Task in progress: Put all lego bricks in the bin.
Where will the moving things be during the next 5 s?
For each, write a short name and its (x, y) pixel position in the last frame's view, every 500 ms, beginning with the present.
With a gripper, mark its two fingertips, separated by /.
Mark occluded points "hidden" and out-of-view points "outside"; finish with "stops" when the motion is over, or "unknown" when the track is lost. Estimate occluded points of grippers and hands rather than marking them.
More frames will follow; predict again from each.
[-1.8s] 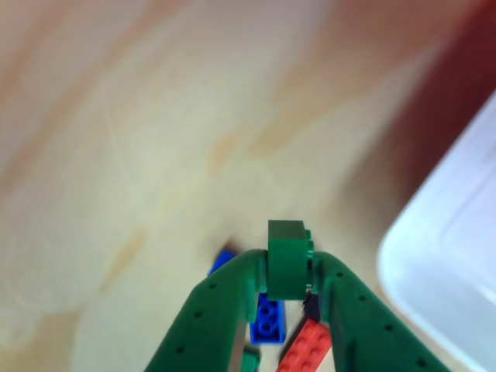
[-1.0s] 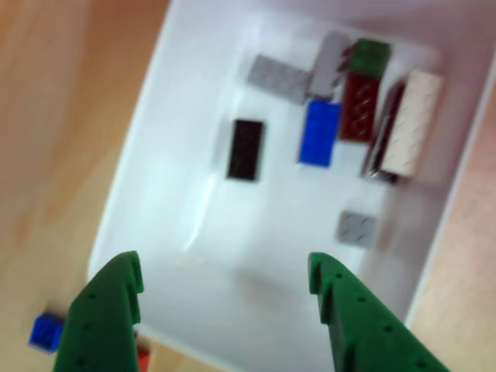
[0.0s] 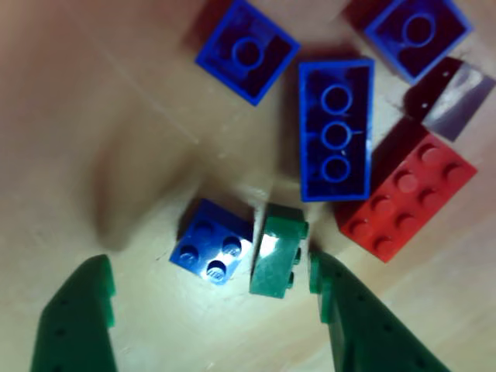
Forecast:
green 1x3 lego brick: (278, 252) (260, 264) (264, 307) (259, 347) (254, 357) (252, 347) (264, 332) (284, 342) (285, 359) (277, 366) hidden
blue 2x2 lego brick: (212, 242) (217, 240) (256, 209) (254, 227) (230, 238) (210, 221) (218, 211) (249, 216) (270, 240) (281, 266) (280, 266)
red 2x4 lego brick: (408, 193) (393, 213) (377, 199) (351, 213) (336, 225) (334, 225) (337, 217) (383, 228) (399, 250) (381, 265) hidden
blue 2x4 lego brick: (336, 130) (322, 153) (305, 126) (277, 155) (246, 163) (219, 133) (224, 126) (266, 129) (274, 145) (255, 169) hidden
blue 2x2 lego brick: (247, 52) (236, 75) (203, 74) (176, 123) (150, 148) (121, 134) (137, 134) (171, 129) (175, 145) (165, 172) hidden
blue 2x2 lego brick: (419, 32) (403, 55) (373, 41) (326, 79) (290, 92) (267, 66) (269, 67) (323, 69) (332, 89) (303, 121) hidden
green robot gripper: (104, 255)/(315, 252) (167, 248)/(315, 252) (254, 252)/(315, 252) (221, 250)/(315, 252) (174, 247)/(315, 252) (172, 248)/(315, 252) (171, 248)/(314, 252) (177, 248)/(314, 252) (210, 248)/(315, 252) (245, 249)/(316, 252) (222, 249)/(315, 252)

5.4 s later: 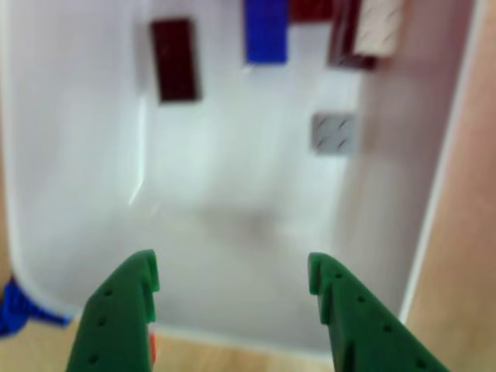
green 1x3 lego brick: hidden (168, 253) (138, 329) hidden hidden (222, 277) (151, 317) (62, 366) hidden hidden hidden
red 2x4 lego brick: (148, 348) (269, 135) (278, 229) (281, 268) (338, 232) (433, 172) hidden hidden hidden hidden hidden
blue 2x4 lego brick: (40, 305) (136, 16) (105, 95) hidden hidden (241, 164) (244, 163) (248, 163) (269, 259) (281, 316) hidden
blue 2x2 lego brick: (6, 315) (36, 14) (13, 98) hidden hidden (204, 159) (181, 133) (153, 102) (206, 176) (234, 209) (223, 181)
blue 2x2 lego brick: hidden hidden (146, 76) hidden hidden (263, 148) (292, 151) (328, 156) (350, 211) (356, 227) (337, 184)
green robot gripper: (150, 250)/(314, 253) (148, 250)/(315, 252) (218, 249)/(316, 251) (246, 249)/(317, 252) (218, 250)/(315, 253) (170, 252)/(314, 256) (155, 251)/(314, 254) (148, 250)/(315, 251) (210, 249)/(315, 252) (234, 249)/(315, 252) (202, 249)/(315, 252)

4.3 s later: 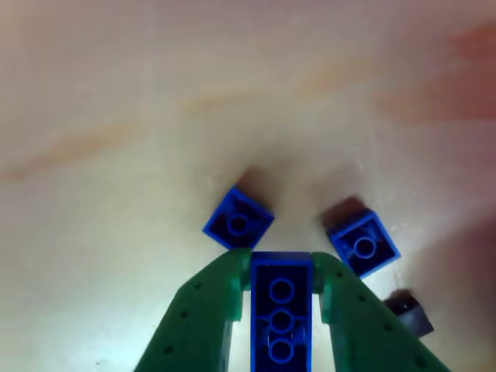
green 1x3 lego brick: hidden hidden hidden (232, 338) hidden hidden hidden hidden hidden hidden (284, 216)
blue 2x2 lego brick: (238, 220) (227, 192) (217, 164) (206, 136) (254, 175) (273, 223) (275, 253) (281, 263) (307, 247) (372, 207) hidden
blue 2x2 lego brick: (363, 243) (344, 201) (325, 159) (306, 117) (395, 158) (424, 246) (430, 304) (404, 297) (330, 271) (252, 260) hidden
green robot gripper: (247, 249)/(315, 252) (215, 249)/(315, 252) (183, 249)/(314, 252) (151, 250)/(314, 253) (145, 250)/(314, 252) (156, 249)/(314, 252) (197, 248)/(316, 252) (246, 249)/(317, 252) (219, 250)/(316, 252) (152, 253)/(315, 252) (136, 251)/(314, 252)

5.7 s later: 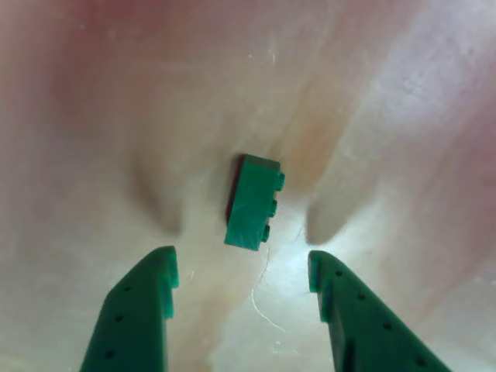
green 1x3 lego brick: (254, 203) (288, 260) (294, 234) (300, 209) hidden hidden hidden hidden hidden hidden hidden
red 2x4 lego brick: hidden hidden hidden (345, 284) (390, 223) (465, 121) hidden hidden hidden hidden hidden
blue 2x2 lego brick: hidden hidden hidden hidden hidden (233, 50) (231, 95) (257, 124) (293, 112) (224, 196) (239, 228)
green robot gripper: (171, 246)/(313, 250) (263, 250)/(315, 250) (219, 249)/(314, 251) (176, 249)/(314, 252) (157, 249)/(314, 252) (156, 249)/(314, 252) (157, 248)/(314, 251) (157, 248)/(314, 251) (161, 248)/(314, 251) (196, 248)/(314, 252) (197, 247)/(315, 252)

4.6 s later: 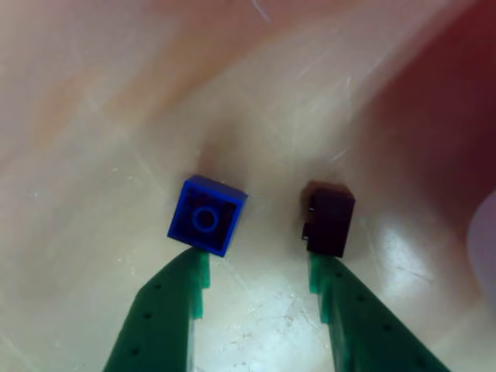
green 1x3 lego brick: hidden hidden hidden hidden (374, 143) (271, 148) hidden hidden hidden hidden hidden
red 2x4 lego brick: hidden hidden hidden hidden (400, 232) (309, 220) hidden hidden hidden hidden hidden
blue 2x4 lego brick: hidden hidden hidden hidden (443, 242) (339, 220) hidden hidden hidden hidden hidden
blue 2x2 lego brick: hidden hidden hidden hidden (419, 147) (311, 143) hidden hidden hidden hidden hidden
blue 2x2 lego brick: (207, 215) (246, 232) (277, 257) (281, 257) (281, 257) (306, 246) hidden hidden hidden hidden hidden
green robot gripper: (205, 248)/(314, 252) (195, 246)/(315, 252) (241, 249)/(314, 252) (246, 249)/(316, 252) (246, 249)/(316, 252) (135, 255)/(315, 252) (111, 255)/(314, 252) (145, 251)/(314, 251) (175, 247)/(314, 251) (185, 247)/(314, 251) (191, 246)/(314, 251)

